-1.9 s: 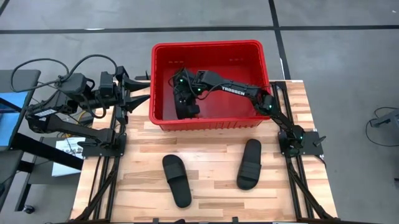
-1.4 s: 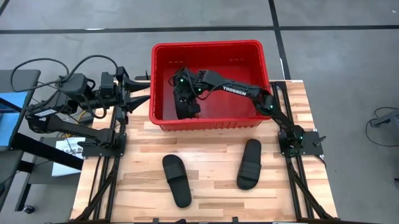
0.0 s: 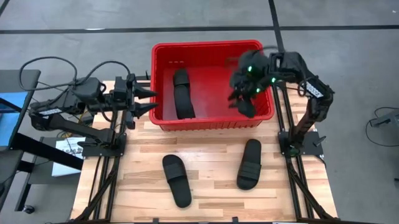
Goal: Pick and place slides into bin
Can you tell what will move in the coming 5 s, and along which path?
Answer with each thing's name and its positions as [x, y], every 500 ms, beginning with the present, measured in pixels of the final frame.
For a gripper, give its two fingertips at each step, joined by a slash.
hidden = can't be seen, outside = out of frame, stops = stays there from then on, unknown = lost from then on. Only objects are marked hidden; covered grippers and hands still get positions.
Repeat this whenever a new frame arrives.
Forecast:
robot's left gripper: [159, 94]/[159, 104] [150, 93]/[154, 100] [155, 106]/[159, 115] [157, 131]/[157, 140] [153, 135]/[153, 144] [158, 142]/[158, 151] [162, 144]/[164, 152] [165, 144]/[167, 152] [162, 148]/[164, 156] [163, 151]/[164, 158] [167, 155]/[168, 162]
robot's right gripper: [229, 109]/[228, 102] [239, 134]/[239, 127] [233, 142]/[235, 135] [232, 149]/[235, 143] [233, 151]/[236, 146] [240, 152]/[242, 146] [245, 153]/[247, 146] stops

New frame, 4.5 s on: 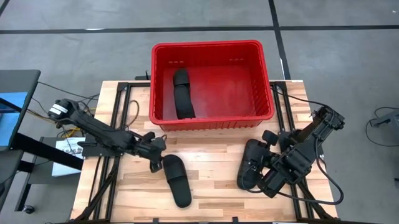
black slide sandal: [177, 180] [177, 180] [177, 180] [177, 180] [178, 182] [182, 181] [190, 173] [197, 162] [203, 153] stops
robot's left gripper: [163, 151]/[164, 158] [167, 155]/[168, 162] [165, 153]/[167, 159] [167, 154]/[169, 160] [168, 159]/[168, 159] [169, 158]/[169, 158] [176, 151]/[176, 151] [181, 139]/[181, 139] [181, 130]/[181, 130] stops
robot's right gripper: [245, 155]/[248, 149] [245, 155]/[247, 149] [244, 156]/[247, 150] [244, 156]/[247, 150] [244, 156]/[247, 150] [246, 159]/[248, 153] [242, 162]/[244, 156] [233, 162]/[235, 152] [222, 157]/[225, 144] [214, 154]/[216, 142] [212, 154]/[212, 142]

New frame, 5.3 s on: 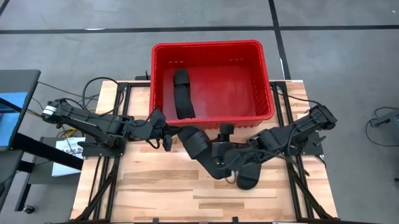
black slide sandal: [203, 152] [200, 151] [203, 147] [212, 127] [220, 105] [228, 83] stops
robot's left gripper: [182, 129]/[182, 129] [181, 128]/[181, 128] [181, 129]/[181, 129] [179, 122]/[180, 123] [177, 119]/[178, 121] stops
robot's right gripper: [207, 154]/[207, 144] [201, 144]/[202, 138] [202, 132]/[202, 132] [215, 132]/[215, 132] [225, 89]/[225, 89] [236, 68]/[236, 68] [238, 72]/[238, 72] [235, 74]/[235, 74] stops

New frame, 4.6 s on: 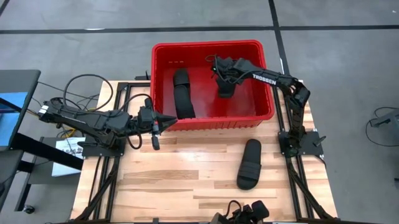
black slide sandal: [228, 80] [228, 81] [228, 81] [229, 83] [233, 91] stops
robot's left gripper: [177, 119]/[177, 121] [177, 119]/[177, 121] [177, 119]/[177, 121] [177, 119]/[177, 121] [177, 119]/[177, 121] [177, 120]/[177, 122] [177, 120]/[177, 122] [183, 127]/[183, 129] [190, 130]/[191, 132] stops
robot's right gripper: [234, 74]/[235, 73] [232, 75]/[234, 74] [233, 75]/[234, 74] [232, 75]/[235, 73] [232, 76]/[234, 74] [228, 85]/[230, 83] [231, 81]/[234, 78] [241, 89]/[245, 86] [246, 138]/[248, 134] [250, 166]/[252, 162] [254, 166]/[256, 162]

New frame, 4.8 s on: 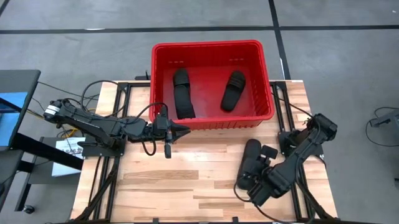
black slide sandal: [249, 165] [249, 165] [249, 165] [249, 165] [249, 165] [249, 165] [250, 165] [251, 165] [248, 171] [236, 173] [231, 139]
robot's right gripper: [254, 167]/[255, 163] [254, 171]/[257, 167] [253, 183]/[255, 179] [251, 199]/[251, 194] [244, 195]/[244, 190] [247, 193]/[247, 188] [245, 189]/[245, 187] [245, 187]/[245, 187] [246, 194]/[246, 194] [243, 198]/[243, 198] [243, 173]/[243, 173]

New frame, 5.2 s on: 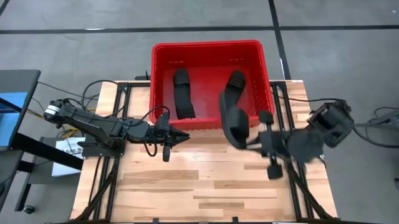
black slide sandal: [233, 121] [224, 86] [222, 78] [234, 71] [236, 77] [237, 80] [236, 82] stops
robot's left gripper: [190, 136]/[190, 138] [189, 136]/[189, 138] [182, 119]/[183, 121] [178, 93]/[179, 95] stops
robot's right gripper: [242, 149]/[242, 149] [229, 109]/[229, 109] [221, 95]/[221, 95] [240, 85]/[240, 85] [237, 94]/[237, 94] [239, 97]/[239, 97] [240, 99]/[240, 99] [240, 101]/[239, 97] [242, 103]/[241, 96] [239, 97]/[238, 88] [241, 78]/[242, 69]

